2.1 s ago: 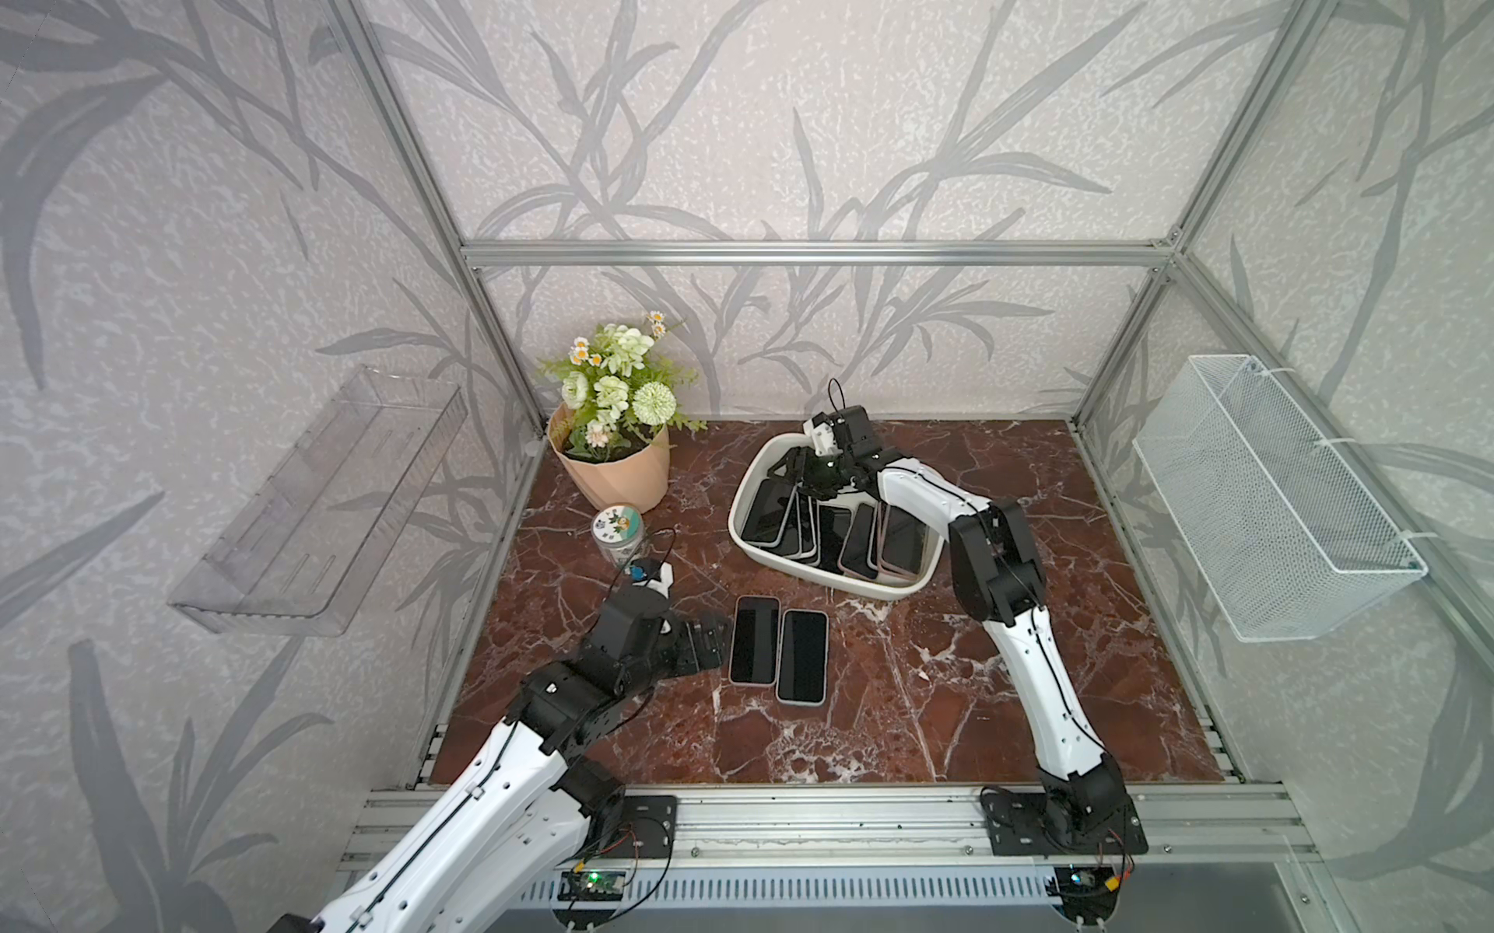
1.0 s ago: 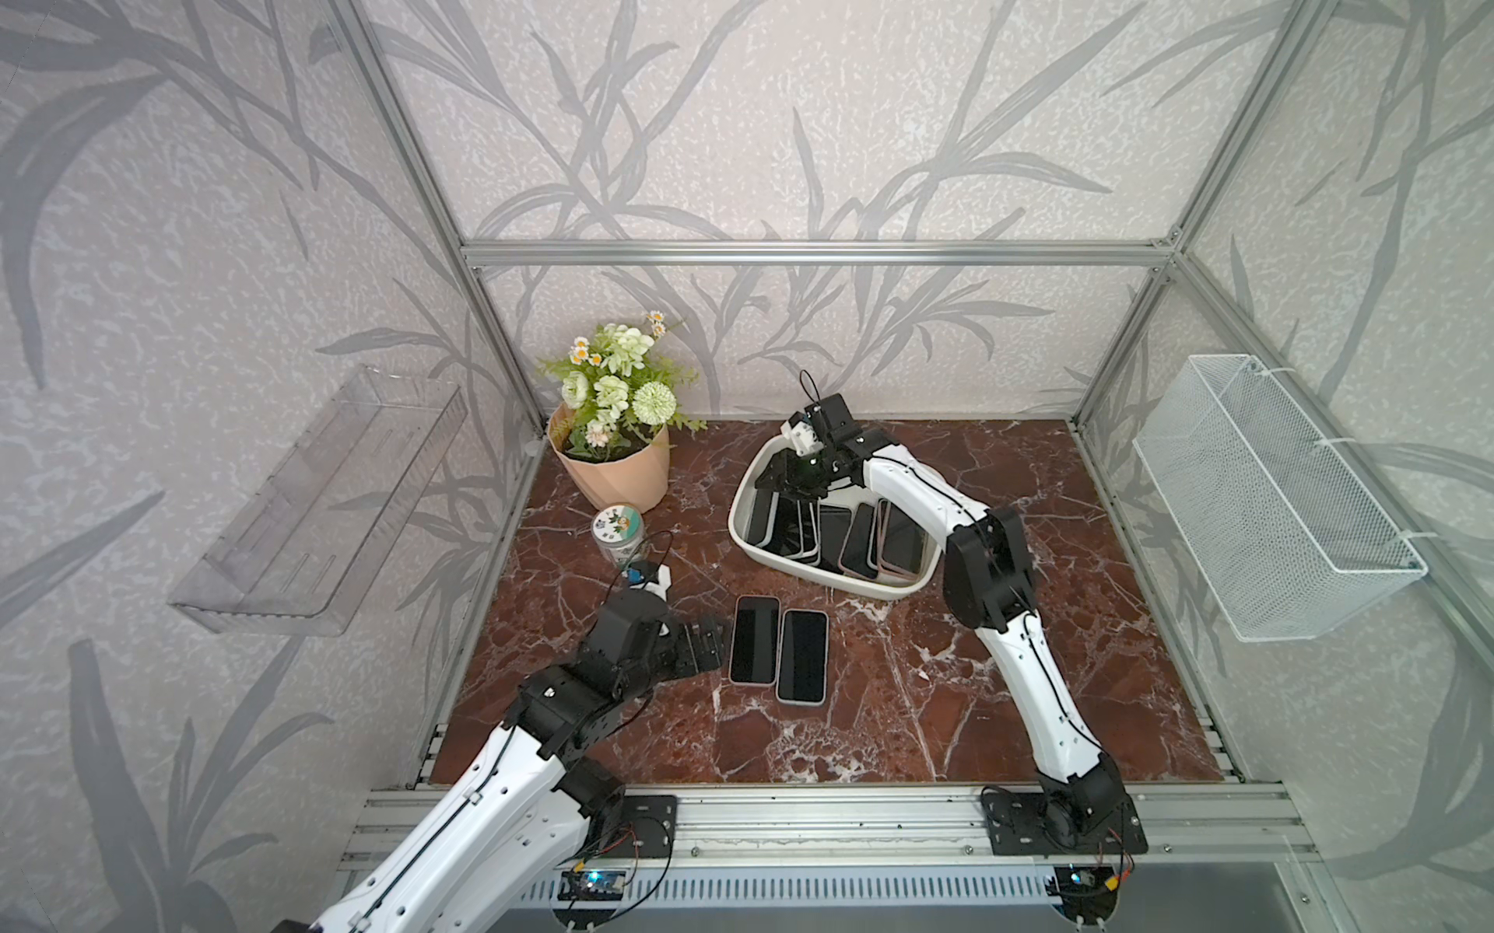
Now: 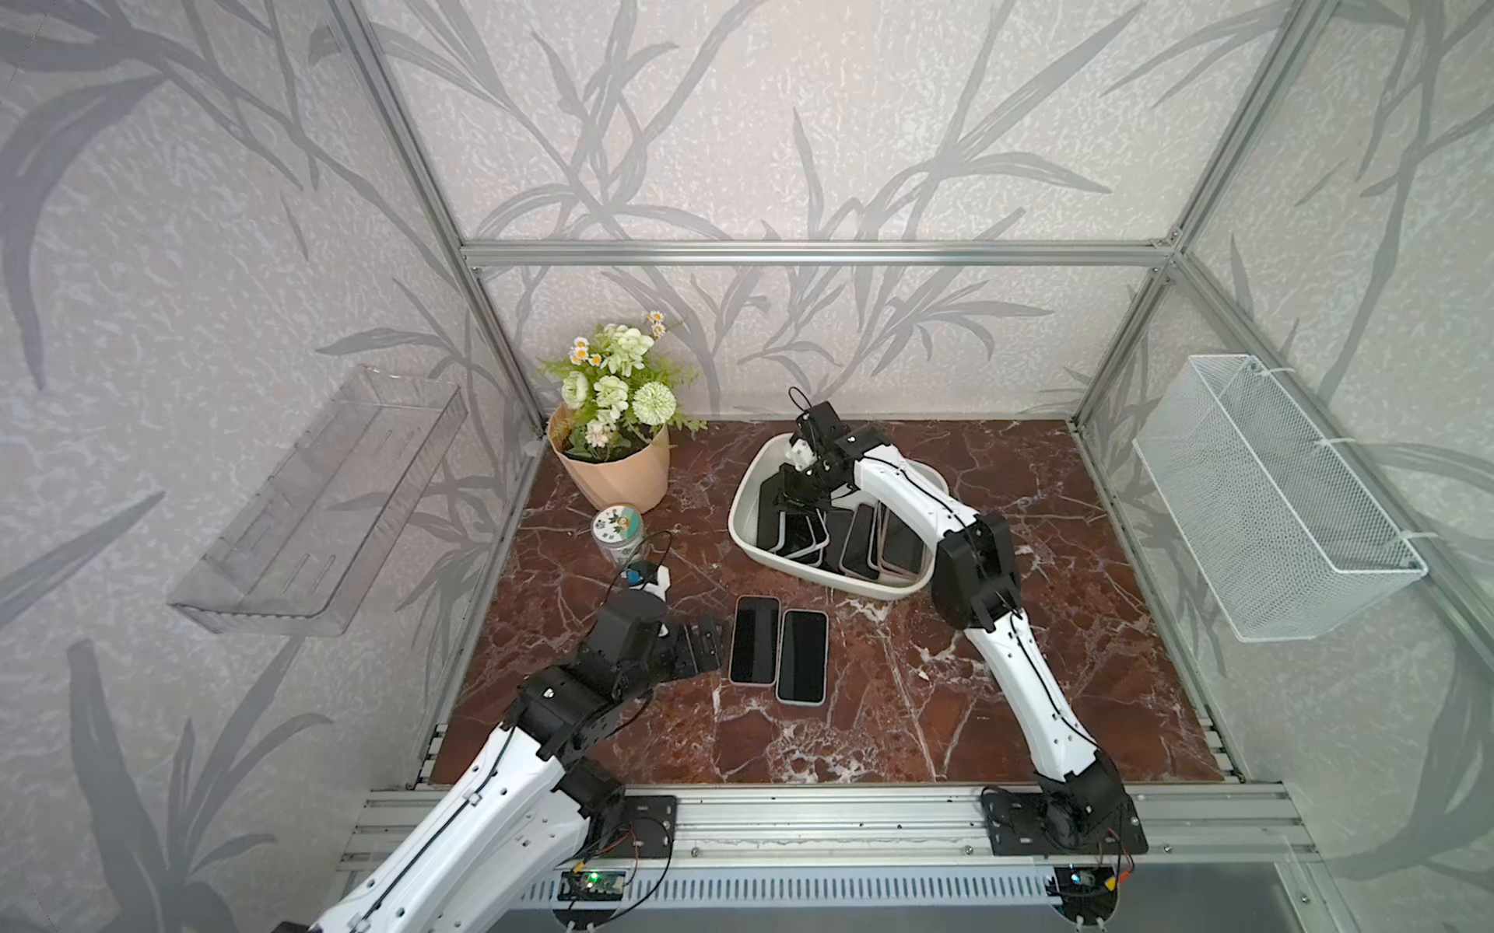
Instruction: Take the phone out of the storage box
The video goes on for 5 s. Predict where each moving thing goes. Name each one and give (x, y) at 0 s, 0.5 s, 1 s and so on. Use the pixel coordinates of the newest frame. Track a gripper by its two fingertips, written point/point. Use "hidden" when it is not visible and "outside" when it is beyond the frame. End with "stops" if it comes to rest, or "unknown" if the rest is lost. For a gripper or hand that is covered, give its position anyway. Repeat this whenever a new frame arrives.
black phone with light rim: (770, 513) (827, 522) (880, 603) (863, 653) stops
robot's left gripper: (675, 638)/(729, 627) (711, 621)/(757, 610) (754, 632)/(801, 626) (747, 632)/(793, 626) (738, 630)/(785, 623) (738, 632)/(786, 625) (735, 630)/(786, 624) (741, 572)/(798, 571) (739, 546)/(794, 538) (730, 557)/(783, 545) (726, 561)/(777, 549)
robot's right gripper: (773, 507)/(777, 509) (841, 476)/(844, 478) (887, 608)/(890, 610) (865, 647)/(869, 649) (848, 641)/(853, 643) (846, 643)/(857, 647) (853, 652)/(873, 658) (863, 655)/(893, 662) (858, 576)/(888, 583) (819, 533)/(839, 542) (816, 539)/(833, 547)

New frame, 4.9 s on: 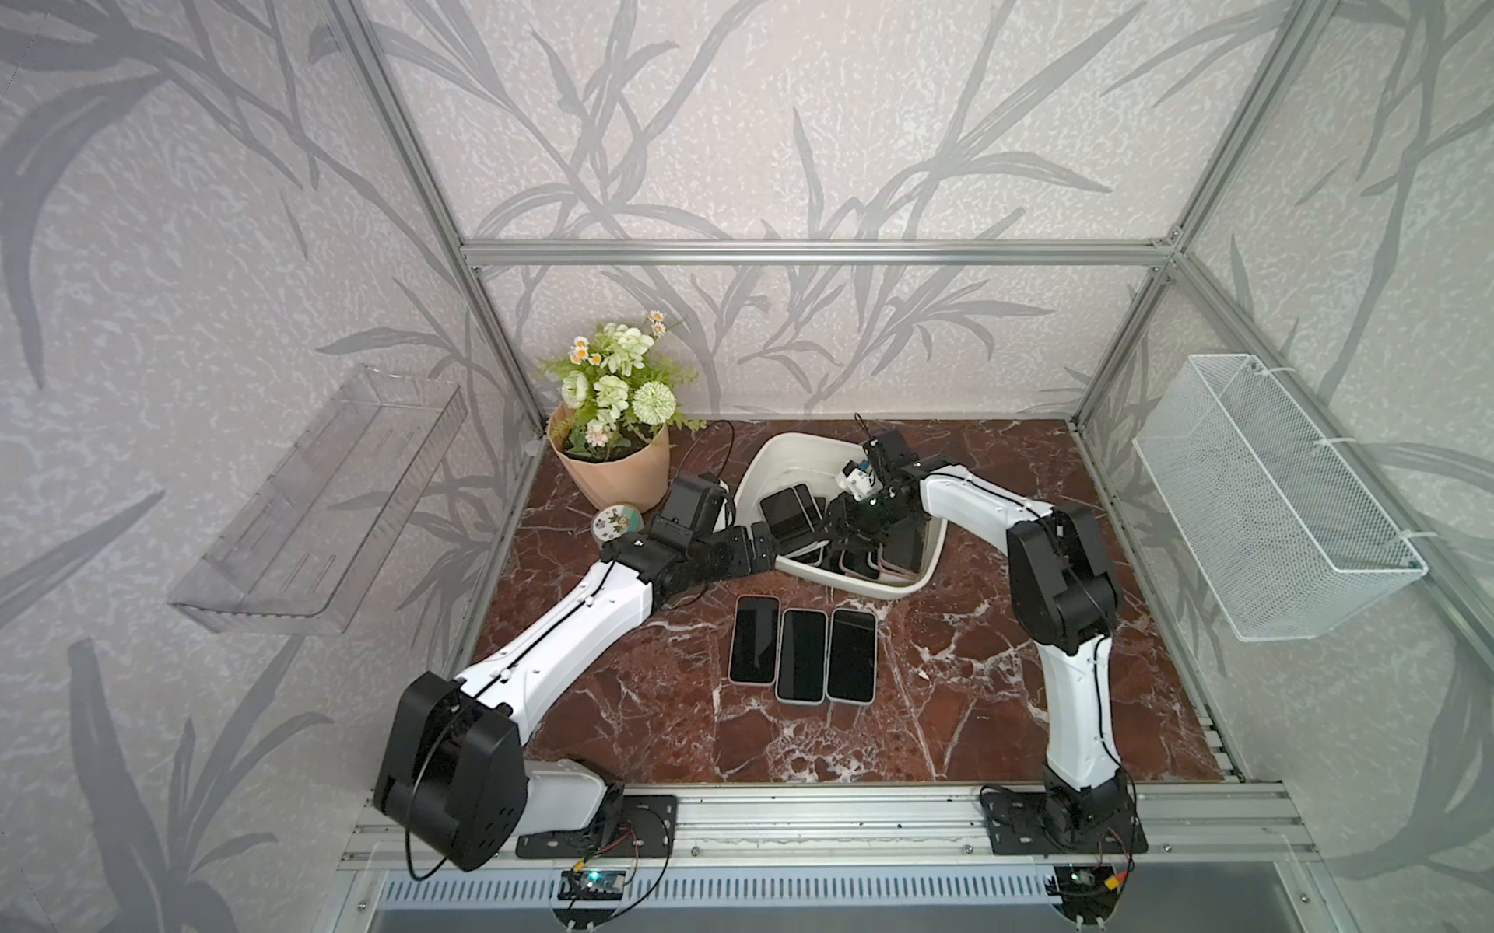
black phone with pinkish rim: (801, 518) (801, 518) (799, 519) (798, 519) (796, 520) (795, 520) (794, 520) (797, 516) (823, 509) (888, 513) (916, 586)
robot's left gripper: (726, 560)/(778, 548) (724, 567)/(775, 555) (721, 566)/(772, 553) (721, 565)/(772, 552) (718, 566)/(769, 553) (709, 566)/(761, 552) (701, 572)/(752, 558) (695, 570)/(746, 555) (701, 571)/(750, 554) (759, 581)/(804, 569) (795, 594)/(839, 583)
robot's right gripper: (816, 537)/(833, 545) (818, 539)/(825, 544) (827, 532)/(829, 534) (838, 500)/(846, 508) (812, 494)/(824, 504) (794, 509)/(809, 517) (791, 514)/(801, 520) (795, 513)/(800, 516) (838, 496)/(842, 499) (902, 500)/(906, 503) (946, 635)/(951, 638)

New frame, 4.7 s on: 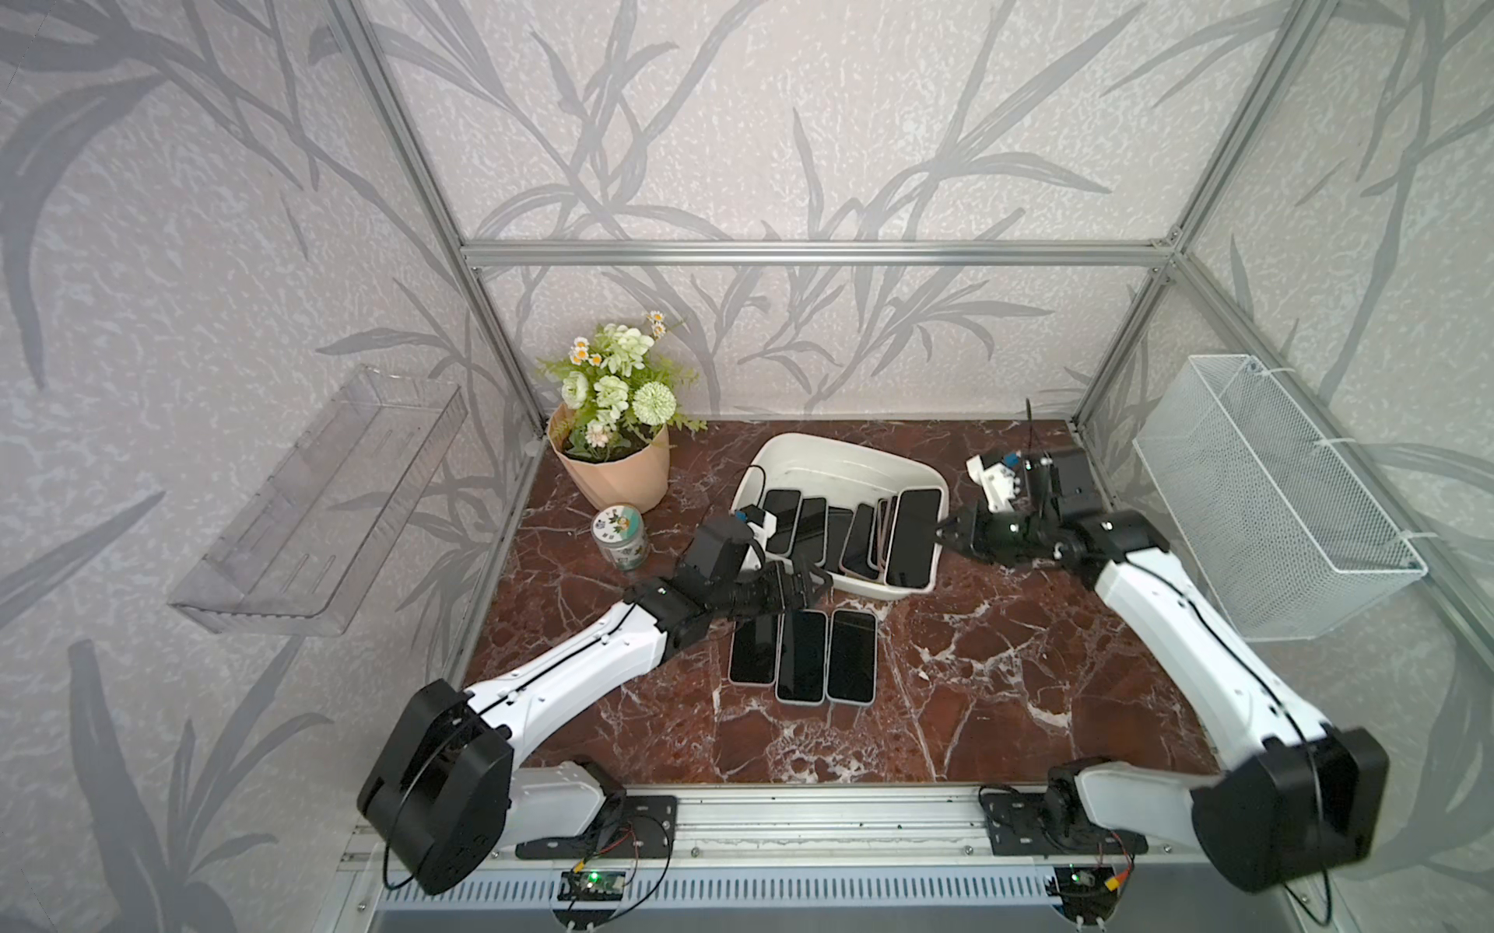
black phone with pinkish rim: (913, 536) (919, 620) (916, 668) (904, 667) stops
robot's left gripper: (786, 592)/(830, 581) (793, 594)/(837, 583) (782, 599)/(829, 590) (774, 596)/(822, 587) (764, 593)/(811, 582) (760, 598)/(807, 587) (734, 598)/(781, 586) (739, 576)/(789, 562) (759, 501)/(816, 503) (765, 490)/(817, 500) (760, 508)/(810, 514)
robot's right gripper: (928, 534)/(932, 536) (946, 665)/(951, 668) (930, 664)/(934, 667) (914, 659)/(919, 663) (902, 659)/(918, 670) (905, 652)/(930, 668) (927, 630)/(963, 646) (934, 616)/(970, 629) (933, 602)/(971, 612) (927, 588)/(965, 599) (922, 551)/(956, 552)

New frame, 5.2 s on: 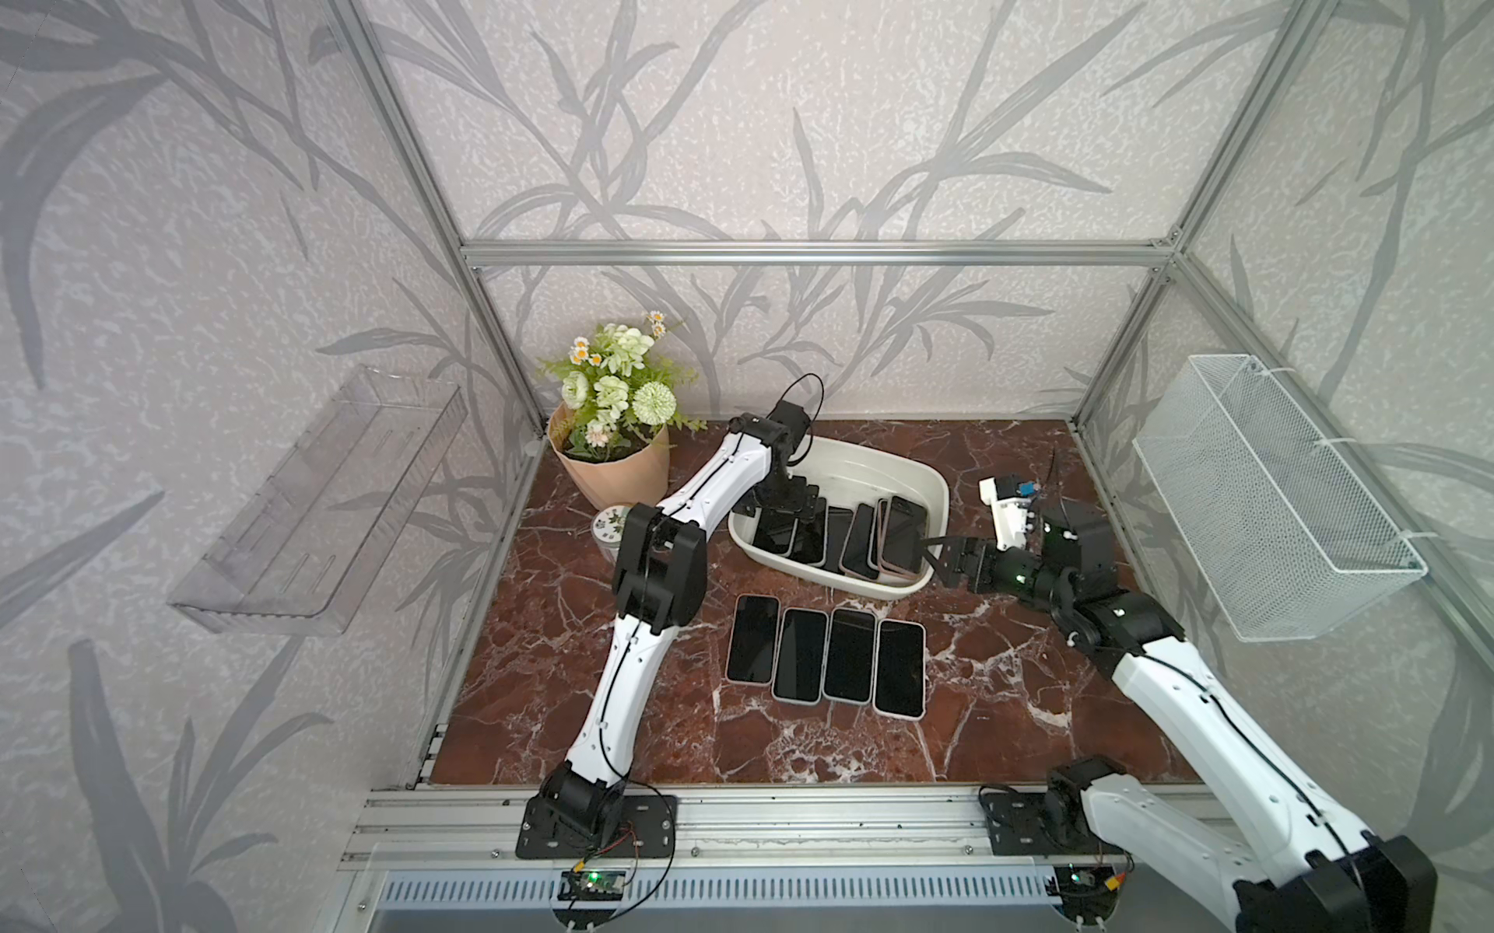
robot's left gripper: (757, 514)/(807, 519) (761, 512)/(809, 514) (765, 516)/(810, 520) (770, 519)/(814, 523) (787, 521)/(832, 524) (754, 517)/(801, 525) (767, 524)/(813, 528) stops

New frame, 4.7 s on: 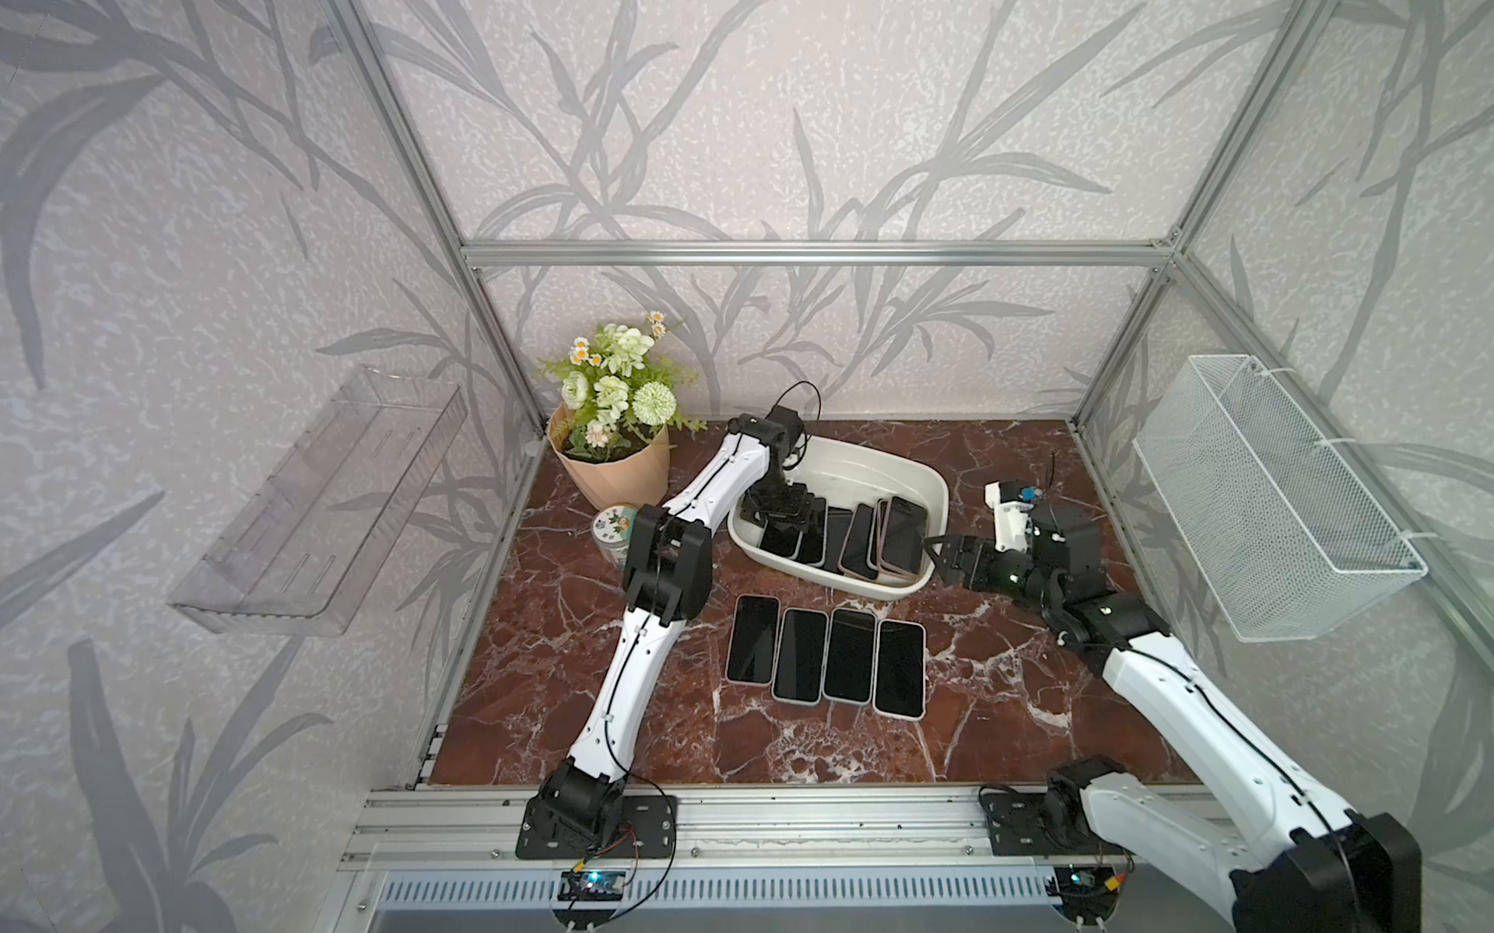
black phone with light rim: (782, 522) (802, 519) (822, 516) (803, 513) (803, 513) (803, 513) (803, 513) (798, 516) (803, 517) (811, 515) (815, 515)
black phone with light rim: (810, 529) (819, 528) (827, 527) (831, 529) stops
robot's left gripper: (773, 528)/(809, 532) (780, 527)/(815, 529) (819, 519)/(849, 511) (831, 497)/(860, 485) (776, 503)/(820, 507) (782, 513)/(826, 521) (791, 516)/(830, 528) (782, 522)/(818, 540) (785, 522)/(819, 537) (800, 506)/(836, 509) (808, 503)/(842, 506)

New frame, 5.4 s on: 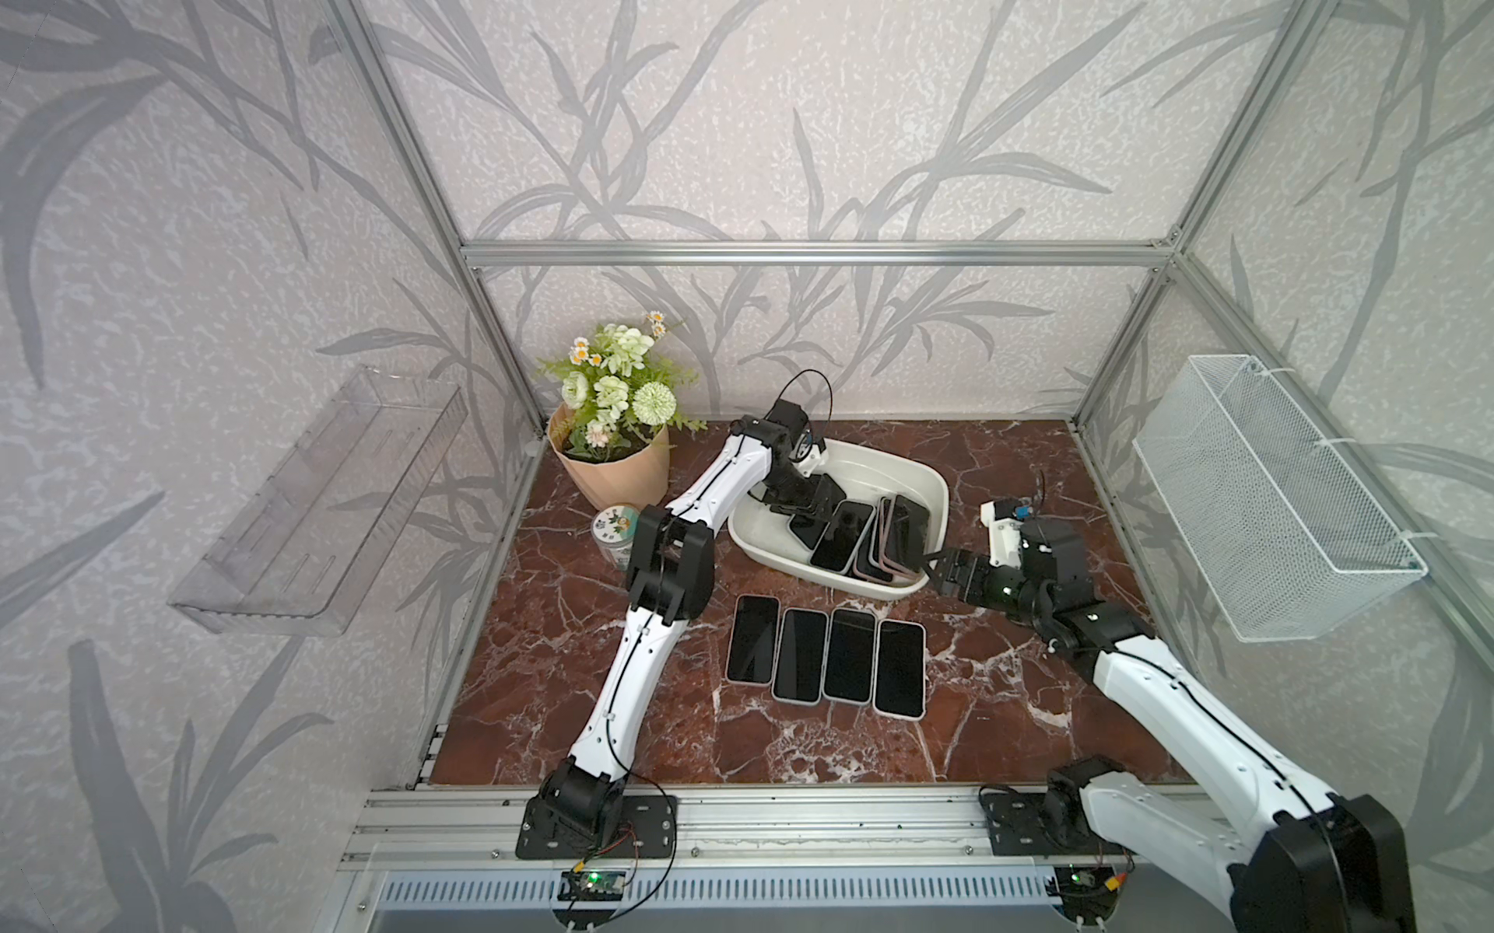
black phone with light rim: (815, 515) (819, 513) (813, 506) (779, 511) (717, 603) (712, 624) stops
robot's left gripper: (811, 516)/(834, 518) (822, 523)/(826, 523) (815, 511)/(820, 511) (784, 523)/(789, 523) (713, 621)/(718, 621) (717, 633)/(722, 633) (721, 638)/(726, 638) (711, 642)/(727, 642) (699, 637)/(728, 637) (686, 630)/(724, 631) (689, 560)/(735, 561)
robot's right gripper: (923, 560)/(960, 570) (923, 560)/(960, 570) (922, 557)/(963, 569) (918, 549)/(957, 560) (906, 539)/(937, 547) (908, 542)/(940, 547) (909, 542)/(942, 546) (911, 542)/(945, 546) (907, 545)/(941, 551) (905, 541)/(940, 548) (903, 527)/(928, 545)

